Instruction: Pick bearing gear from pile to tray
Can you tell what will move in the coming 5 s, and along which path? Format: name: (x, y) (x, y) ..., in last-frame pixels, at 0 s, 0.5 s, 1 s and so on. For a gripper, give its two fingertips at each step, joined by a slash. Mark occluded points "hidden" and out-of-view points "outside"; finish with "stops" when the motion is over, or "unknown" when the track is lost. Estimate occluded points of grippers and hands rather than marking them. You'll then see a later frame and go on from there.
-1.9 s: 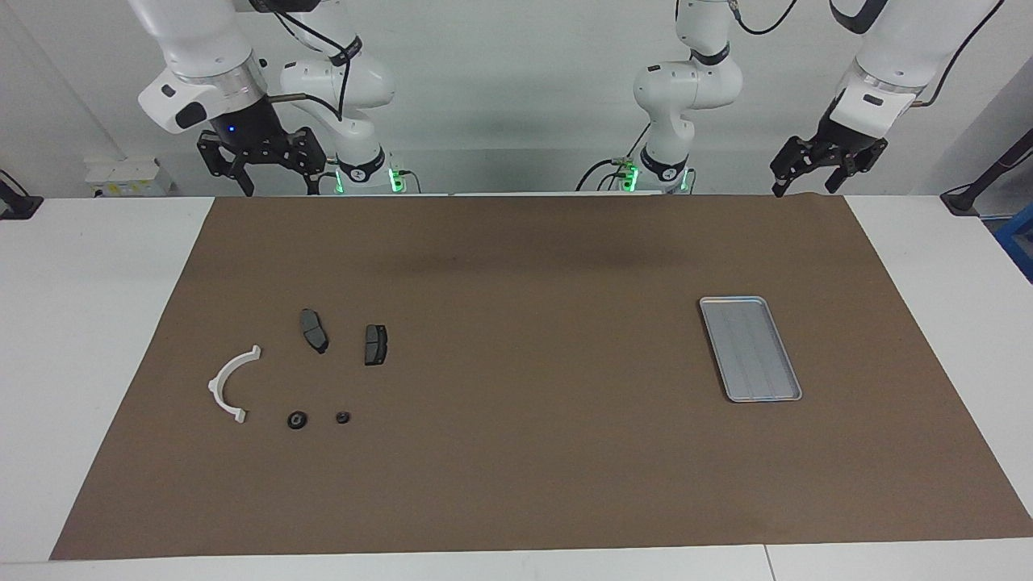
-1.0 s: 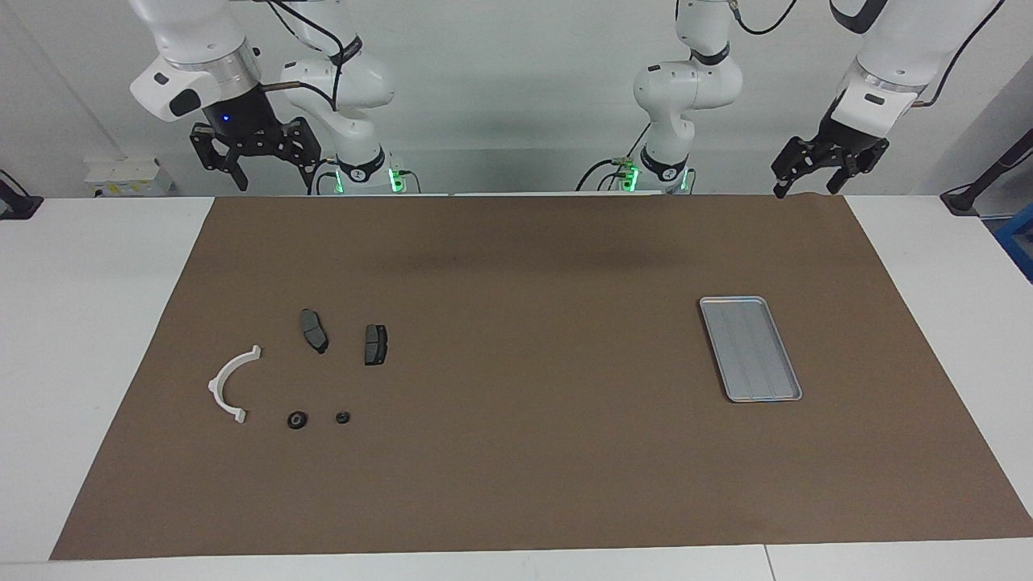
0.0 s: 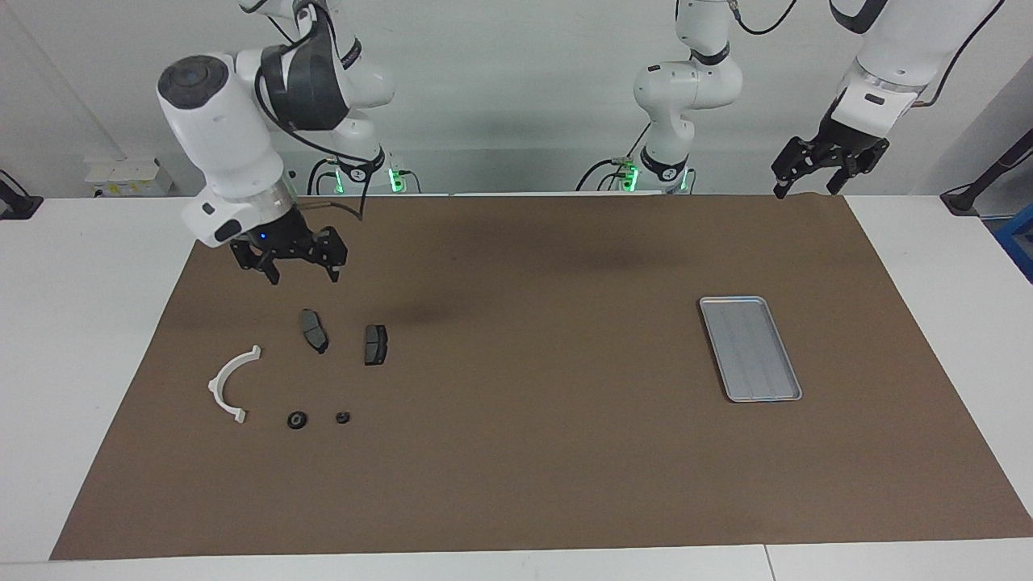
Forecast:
small black bearing gear: (342, 418) (342, 418) (342, 418) (342, 418) (342, 418) (342, 418) (347, 414) (414, 353) (480, 310) (563, 313) (574, 341)
robot's left gripper: (783, 194)/(832, 189) (786, 199)/(835, 195) (771, 234)/(817, 227) (747, 293)/(788, 284) (737, 345)/(775, 333) (736, 352)/(773, 340) stops
robot's right gripper: (279, 279)/(335, 277) (301, 371)/(351, 370) (319, 403)/(365, 409) (323, 416)/(369, 425) (320, 418)/(357, 426) (330, 422)/(351, 426) (335, 423)/(346, 425) (350, 368)/(363, 371) (496, 298)/(507, 304) (557, 312)/(567, 318) (565, 346)/(574, 352)

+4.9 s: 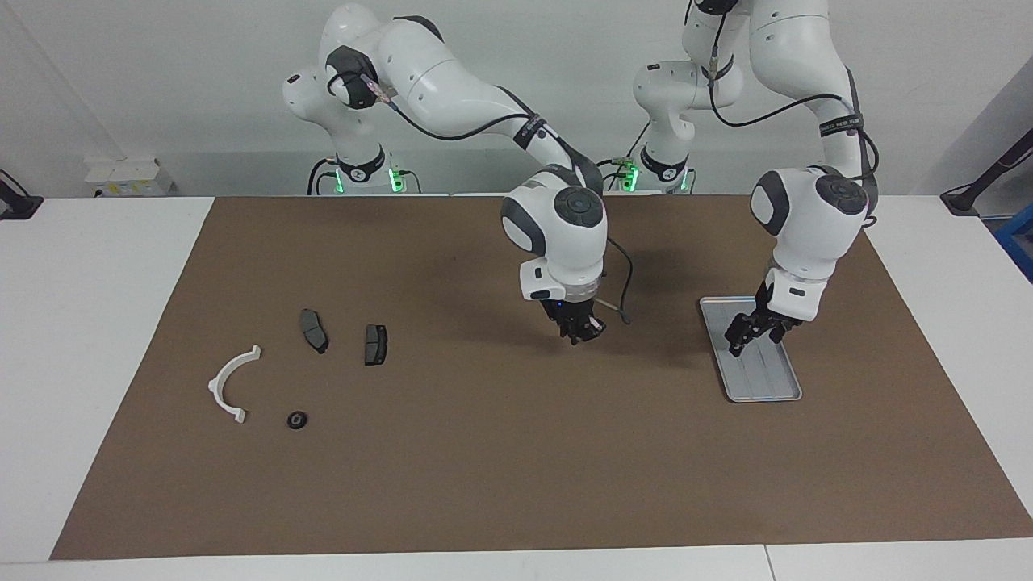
large black bearing gear: (297, 420) (297, 420) (297, 420) (297, 420) (297, 420) (297, 420) (297, 420) (297, 420) (297, 419) (296, 412) (296, 380)
robot's left gripper: (738, 354)/(774, 340) (738, 354)/(774, 340) (739, 354)/(775, 341) (722, 347)/(761, 333) (617, 338)/(658, 323) (568, 351)/(606, 335) (553, 352)/(589, 335) (558, 350)/(595, 334) (557, 350)/(593, 336) (558, 352)/(591, 339) (570, 350)/(580, 346)
robot's right gripper: (565, 343)/(574, 349) (561, 348)/(572, 356) (511, 331)/(547, 358) (355, 355)/(408, 365) (280, 394)/(330, 401) (268, 405)/(315, 414) (270, 412)/(316, 421) (275, 416)/(315, 424) (287, 419)/(304, 423) (287, 410)/(304, 413) (283, 380)/(302, 383)

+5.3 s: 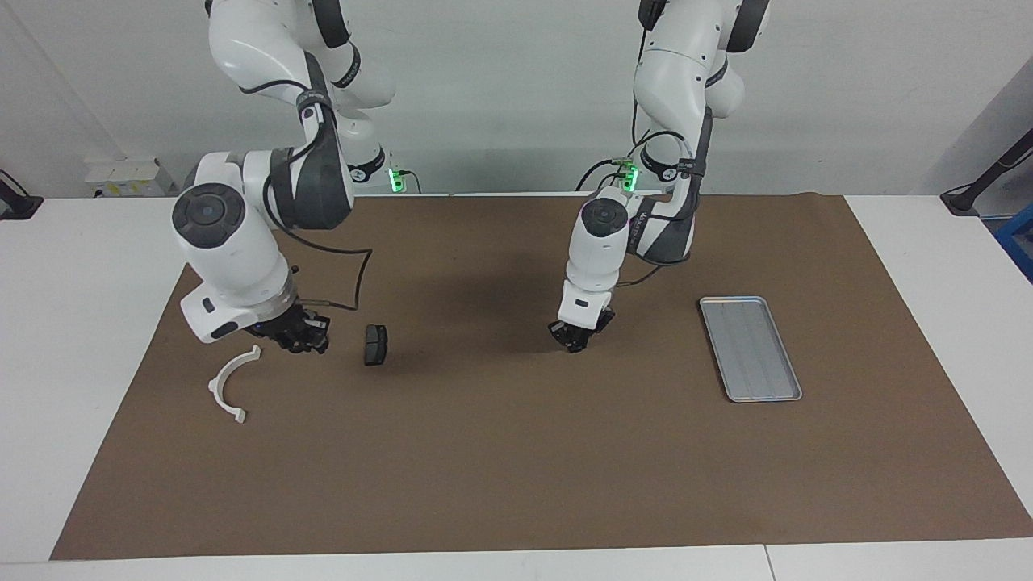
small black bearing gear: (570, 345) (685, 352) (794, 339) (800, 337) (767, 331) (738, 322) stops
large black bearing gear: (300, 345) (366, 302) (497, 288) (559, 301) (564, 318) (562, 328) stops
robot's left gripper: (572, 351)/(581, 347) (688, 355)/(698, 350) (824, 335)/(835, 330) (785, 339)/(795, 336) (743, 327)/(752, 324) (734, 322)/(743, 319) (730, 322)/(739, 318) (733, 325)/(766, 310) (677, 333)/(712, 315) (587, 344)/(624, 328) (565, 347)/(602, 330)
robot's right gripper: (288, 344)/(308, 347) (351, 298)/(371, 304) (502, 272)/(518, 280) (554, 308)/(567, 317) (556, 328)/(568, 337) (535, 330)/(563, 352) (479, 347)/(516, 371) (371, 351)/(420, 362) (271, 267)/(327, 267) (256, 170)/(315, 171) (250, 182)/(308, 184)

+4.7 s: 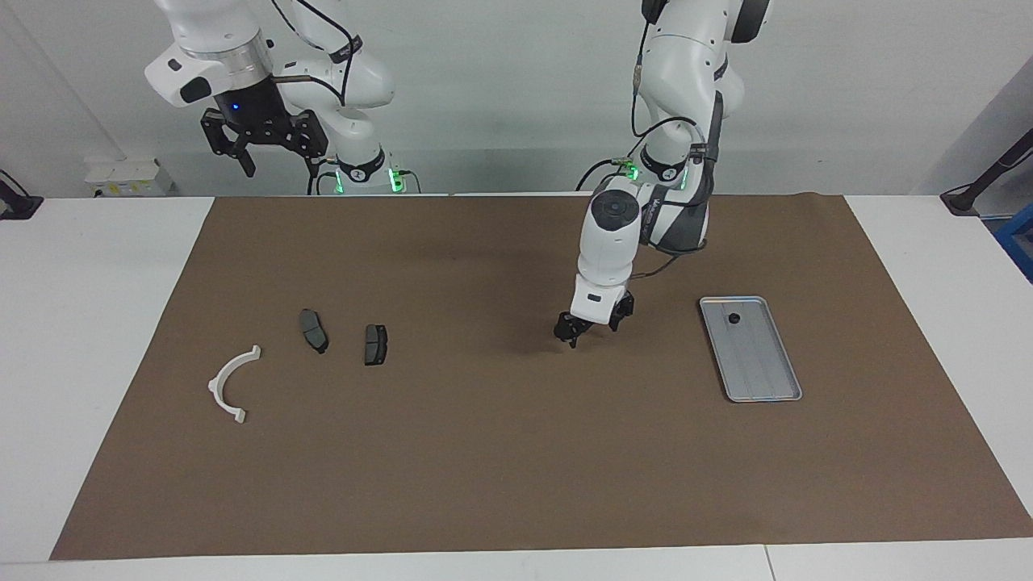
large black bearing gear: (562, 331) (562, 331) (562, 331) (562, 331) (565, 332) (602, 342) (690, 345) (774, 344) (760, 346) (747, 345) (742, 347)
robot's left gripper: (574, 346)/(611, 331) (562, 346)/(599, 329) (543, 338)/(577, 323) (544, 339)/(577, 325) (553, 339)/(573, 331) (569, 340)/(582, 333) (699, 354)/(713, 346) (797, 345)/(811, 337) (757, 350)/(770, 344) (745, 352)/(758, 345) (743, 354)/(755, 348)

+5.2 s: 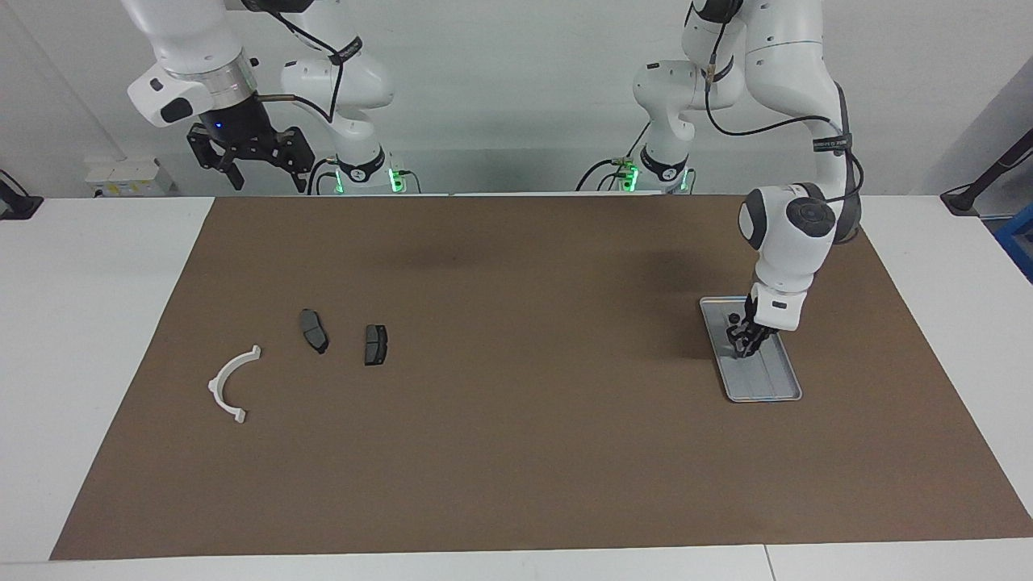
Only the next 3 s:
robot's left gripper: (741, 356)/(753, 350) (735, 361)/(758, 349) (765, 347)/(802, 328) (889, 270)/(930, 249) (823, 214)/(869, 201) (810, 214)/(857, 203) (805, 211)/(852, 202)

